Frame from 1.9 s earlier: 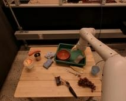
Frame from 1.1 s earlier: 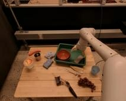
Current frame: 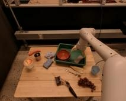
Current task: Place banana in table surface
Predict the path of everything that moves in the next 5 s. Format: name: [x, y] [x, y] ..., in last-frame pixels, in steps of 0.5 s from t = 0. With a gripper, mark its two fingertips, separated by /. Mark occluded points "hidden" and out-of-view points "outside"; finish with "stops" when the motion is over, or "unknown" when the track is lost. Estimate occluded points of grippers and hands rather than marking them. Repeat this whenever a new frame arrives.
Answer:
robot's right gripper: [83, 57]/[71, 52] [83, 57]/[71, 52] [85, 61]/[73, 55] [85, 62]/[73, 56] [84, 64]/[72, 59] [82, 66]/[70, 61] [82, 68]/[69, 64] [81, 69]/[69, 66] stops

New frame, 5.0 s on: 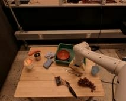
yellow banana: [77, 69] [77, 69] [77, 69] [77, 69] [77, 69] [77, 69] [77, 69] [78, 69] [77, 66] [77, 59] [75, 52]
robot's right gripper: [82, 70]/[69, 66] [82, 69]/[70, 66] [82, 70]/[70, 67] [82, 71]/[70, 68] [82, 71]/[70, 68] [82, 71]/[70, 68] [79, 71]/[73, 69] [76, 70]/[75, 70] [76, 70]/[75, 70] [76, 65]/[75, 64] [74, 52]/[73, 52]

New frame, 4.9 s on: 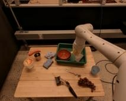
yellow banana: [76, 53] [73, 49] [73, 49] [69, 51] [63, 55] [60, 57] [58, 58] [52, 59] [39, 65] [35, 75] [37, 83]
robot's right gripper: [75, 55]/[74, 55] [73, 50]/[72, 50] [73, 50]/[72, 50] [69, 53]/[68, 53] [63, 56]/[62, 55] [58, 59]/[58, 59] [58, 59]/[58, 59] [54, 59]/[53, 59] [38, 65]/[37, 65] [34, 78]/[33, 78] [39, 83]/[32, 84]

